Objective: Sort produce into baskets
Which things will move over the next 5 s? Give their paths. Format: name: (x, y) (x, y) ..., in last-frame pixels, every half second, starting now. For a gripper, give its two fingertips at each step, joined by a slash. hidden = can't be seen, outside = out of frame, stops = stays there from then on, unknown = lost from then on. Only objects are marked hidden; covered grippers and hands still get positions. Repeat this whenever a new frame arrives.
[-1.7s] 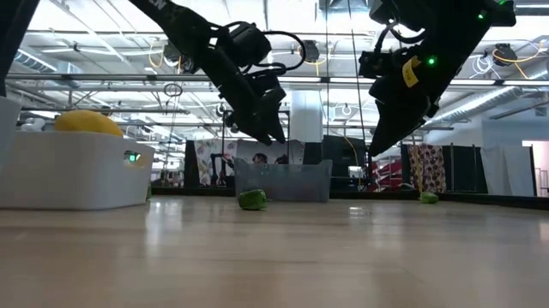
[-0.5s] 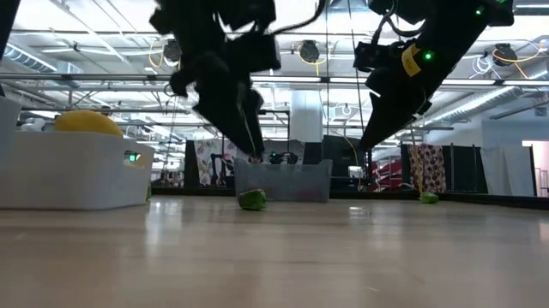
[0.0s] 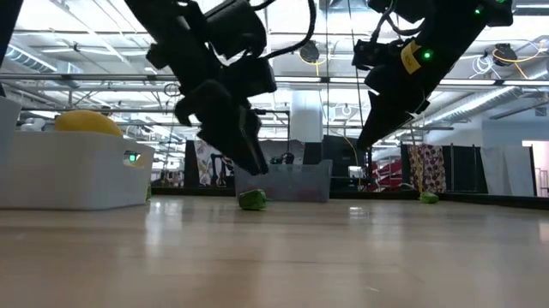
robot's left gripper: (264, 173)/(255, 174) (262, 208)/(252, 214) (260, 208)/(253, 212) (260, 208)/(253, 212) (258, 193)/(247, 195) (268, 183)/(256, 188) (289, 171)/(279, 177) (300, 165)/(291, 172) (301, 165)/(291, 172) (284, 149)/(274, 151) (268, 96)/(265, 93)
robot's right gripper: (360, 148)/(365, 146) (358, 147)/(363, 145) (358, 147)/(363, 145) (358, 147)/(363, 145) (383, 154)/(383, 159) outside/(524, 114) outside outside outside outside (364, 123)/(359, 122)

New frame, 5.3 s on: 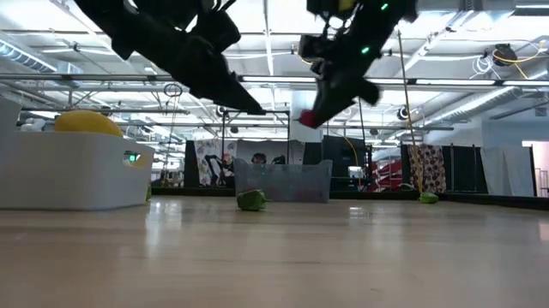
green bell pepper: (251, 200) (251, 200) (251, 200) (251, 200) (251, 200) (251, 200) (251, 200) (251, 200) (251, 200) (220, 149) (148, 22)
small red fruit: (308, 118) (292, 127) (300, 192) (311, 194) stops
robot's left gripper: (261, 111)/(257, 108) (260, 124)/(257, 123) (260, 126)/(257, 125) (260, 127)/(256, 126) (254, 150)/(242, 148) (262, 178)/(249, 178) (262, 180)/(252, 178) (259, 199)/(250, 201) (256, 210)/(247, 212) (254, 181)/(250, 179) (155, 32)/(143, 10)
robot's right gripper: (313, 126)/(312, 124) (293, 133)/(294, 132) (297, 144)/(299, 142) (306, 149)/(308, 147) (344, 137)/(343, 137) (409, 164)/(403, 162) (346, 137)/(344, 135) (351, 149)/(349, 148) stops

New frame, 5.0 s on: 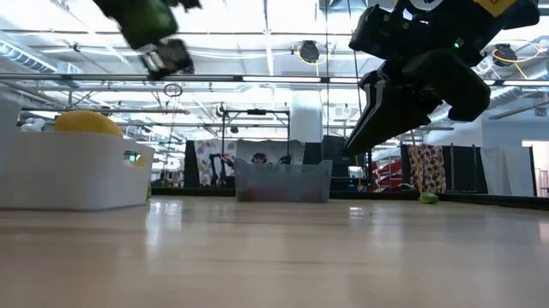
green bell pepper: (143, 192) (143, 192) (143, 192) (143, 192) (143, 192) (143, 192) (143, 192) (143, 192) (145, 192) (154, 186) (145, 140)
robot's left gripper: (155, 32)/(143, 10) outside outside outside (162, 113)/(152, 98) (163, 145)/(157, 145) (153, 170)/(141, 172) (149, 187)/(131, 190) (151, 199)/(133, 203) (156, 194)/(146, 196) (143, 155)/(140, 151)
robot's right gripper: (351, 151)/(349, 149) (351, 151)/(349, 149) (351, 151)/(349, 149) (351, 152)/(349, 150) (349, 152)/(347, 150) (356, 173)/(355, 171) (361, 189)/(360, 186) (359, 197)/(359, 194) (359, 197)/(358, 194) (356, 195)/(355, 193) (342, 184)/(341, 183)

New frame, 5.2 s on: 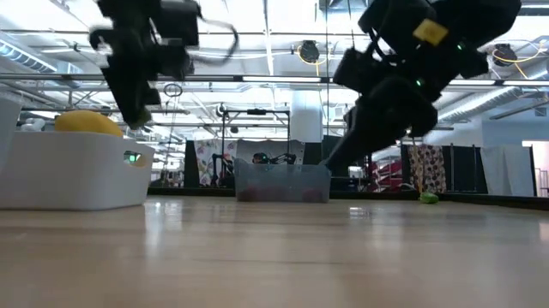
robot's left gripper: (133, 131)/(129, 125) (49, 56)/(34, 36) outside outside outside (219, 56)/(180, 42) (324, 44)/(321, 32) (339, 74)/(337, 67) (348, 86)/(348, 78) (350, 95)/(350, 88) (357, 79)/(350, 66)
robot's right gripper: (329, 168)/(328, 168) (309, 121)/(307, 123) (300, 81)/(298, 84) (302, 80)/(300, 83) (316, 95)/(314, 99) outside/(542, 128) outside outside outside outside outside

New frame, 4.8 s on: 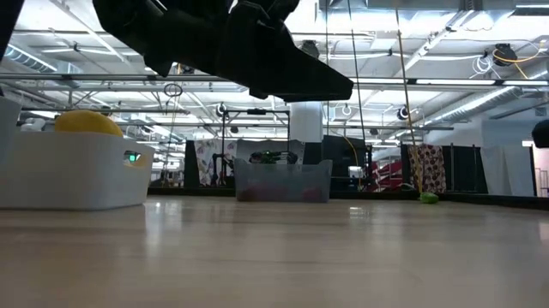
green bell pepper: hidden (436, 113) (391, 70) (351, 57) (354, 56) (345, 58) (309, 63) hidden hidden hidden hidden
robot's left gripper: (350, 94)/(350, 87) (362, 56)/(345, 45) (364, 32)/(336, 39) (365, 30)/(338, 48) (359, 42)/(343, 56) (355, 48)/(346, 56) (297, 54)/(285, 60) (116, 24)/(95, 8) outside outside (92, 50)/(48, 28)
robot's right gripper: outside (542, 152)/(514, 164) (397, 67)/(385, 93) (347, 49)/(342, 76) (350, 47)/(344, 74) (347, 42)/(342, 84) (358, 41)/(343, 102) (383, 84)/(361, 127) (370, 88)/(348, 126) (363, 96)/(341, 127) (364, 110)/(347, 136)

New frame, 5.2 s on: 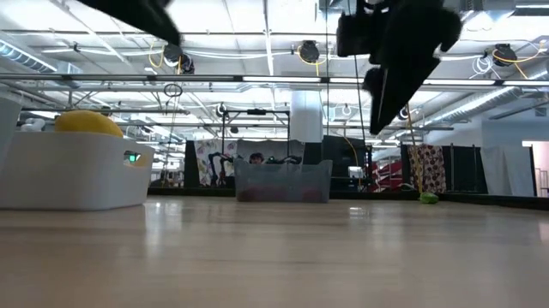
green bell pepper: (429, 198) (429, 198) (429, 198) (428, 198) (424, 198) (390, 149) (374, 54) (374, 23) (364, 30) (350, 19) (342, 12)
robot's left gripper: (175, 41)/(154, 31) (229, 60)/(216, 51) (231, 61)/(219, 52) (231, 61)/(219, 52) (231, 61)/(219, 52) (232, 56)/(219, 46) (286, 13)/(275, 0) (333, 4)/outside (335, 9)/outside (335, 15)/(332, 4) (337, 4)/(332, 3)
robot's right gripper: (383, 124)/(373, 135) (403, 158)/(414, 151) (417, 189)/(434, 182) (420, 203)/(439, 199) (427, 202)/(432, 201) (384, 167)/(388, 171) (361, 46)/(357, 61) (367, 20)/(360, 39) (359, 22)/(351, 40) (339, 5)/(332, 23) (338, 2)/(330, 20)

